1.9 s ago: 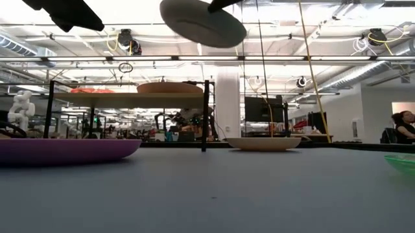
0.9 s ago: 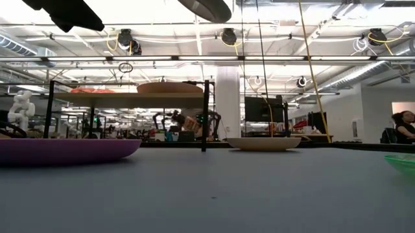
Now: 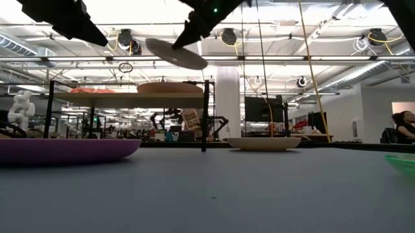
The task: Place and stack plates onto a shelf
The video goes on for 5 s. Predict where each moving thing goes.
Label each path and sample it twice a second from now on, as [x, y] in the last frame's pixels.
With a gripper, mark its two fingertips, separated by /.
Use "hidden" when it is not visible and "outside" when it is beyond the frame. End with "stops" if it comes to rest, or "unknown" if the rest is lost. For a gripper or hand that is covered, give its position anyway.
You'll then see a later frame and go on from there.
grey plate: [176, 54] [175, 68] [172, 74] [170, 79] [169, 85] stops
robot's left gripper: [108, 44]/[105, 41] [108, 43]/[106, 39] [109, 42]/[106, 39] [109, 42]/[106, 38] [109, 41]/[106, 38] [107, 41]/[105, 37] [104, 35]/[101, 31] [105, 34]/[102, 30] [96, 33]/[91, 28] [6, 36]/outside outside
robot's right gripper: [174, 47]/[174, 47] [173, 63]/[173, 63] [172, 67]/[172, 67] [174, 74]/[174, 74] [173, 74]/[173, 73] [178, 52]/[179, 51] [186, 70]/[186, 70] [191, 84]/[191, 84] [207, 40]/[207, 40] [267, 41]/[267, 41] [289, 60]/[289, 60]

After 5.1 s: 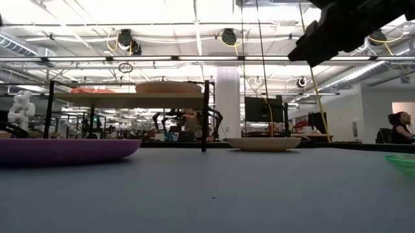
purple plate: [62, 151] [62, 151] [62, 151] [62, 151] [62, 151] [63, 151] [66, 151] [69, 151] [71, 150] stops
robot's right gripper: [290, 57]/[290, 57] [281, 31]/[281, 31] [282, 33]/[282, 33] [284, 38]/[284, 38] stops

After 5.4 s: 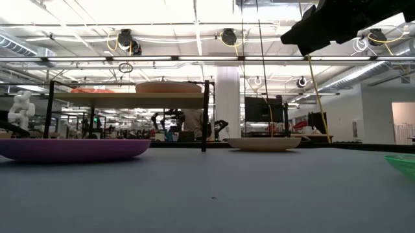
translucent blue plate: hidden hidden [2, 50] [101, 11] [146, 1] [147, 2] [142, 13] [130, 38] [126, 65] [118, 72] [110, 83]
robot's left gripper: outside outside outside outside outside outside outside [127, 26]/[127, 26] [122, 55]/[122, 55] [115, 62]/[115, 62] [108, 76]/[108, 76]
robot's right gripper: [284, 40]/[284, 40] [284, 40]/[284, 40] [284, 40]/[284, 40] [284, 40]/[284, 40] [274, 30]/[274, 30] [268, 37]/[268, 37] stops

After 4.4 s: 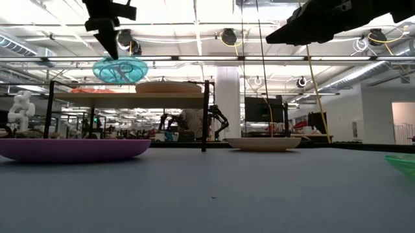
translucent blue plate: [120, 70] [111, 82] [109, 84] [106, 85] [103, 85] [101, 87] [99, 89] stops
robot's left gripper: [116, 59]/[116, 59] [109, 74]/[109, 74] [106, 78]/[106, 78] [105, 78]/[105, 78] [102, 80]/[102, 80] [103, 80]/[103, 81] [103, 80]/[104, 81] [110, 79]/[112, 80] [118, 61]/[120, 60] [127, 59]/[127, 56] [106, 52]/[97, 46]

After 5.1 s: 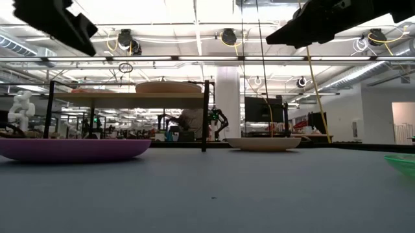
purple plate: [73, 150] [73, 150] [73, 150] [73, 150] [73, 150] [72, 150] [71, 145] [86, 111] [106, 55] [103, 49] [110, 50]
robot's left gripper: [97, 54]/[85, 47] [55, 79]/[30, 70] [29, 121]/outside [26, 141]/outside [24, 144]/outside [21, 146]/outside [7, 155]/[3, 156] [14, 113]/[11, 114] outside outside outside
robot's right gripper: [268, 40]/[268, 40] [269, 41]/[269, 41] [269, 41]/[269, 41] [269, 41]/[269, 41] [269, 43]/[269, 43] [270, 43]/[269, 43] [269, 43]/[269, 43] [265, 44]/[265, 44] [261, 41]/[252, 47] [238, 50]/[220, 56] [239, 51]/[227, 54]

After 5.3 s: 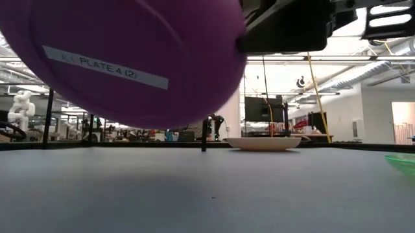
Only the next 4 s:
purple plate: [122, 49] [152, 67] [165, 74] [180, 50] [195, 26] [201, 14] [194, 19] [183, 38] [179, 55]
robot's right gripper: [247, 49]/[243, 49] [244, 48]/[244, 48] [219, 65]/[219, 65] [222, 48]/[222, 48] [219, 7]/[219, 7] outside [197, 13]/[197, 13] [180, 38]/[180, 38] [180, 57]/[181, 57]

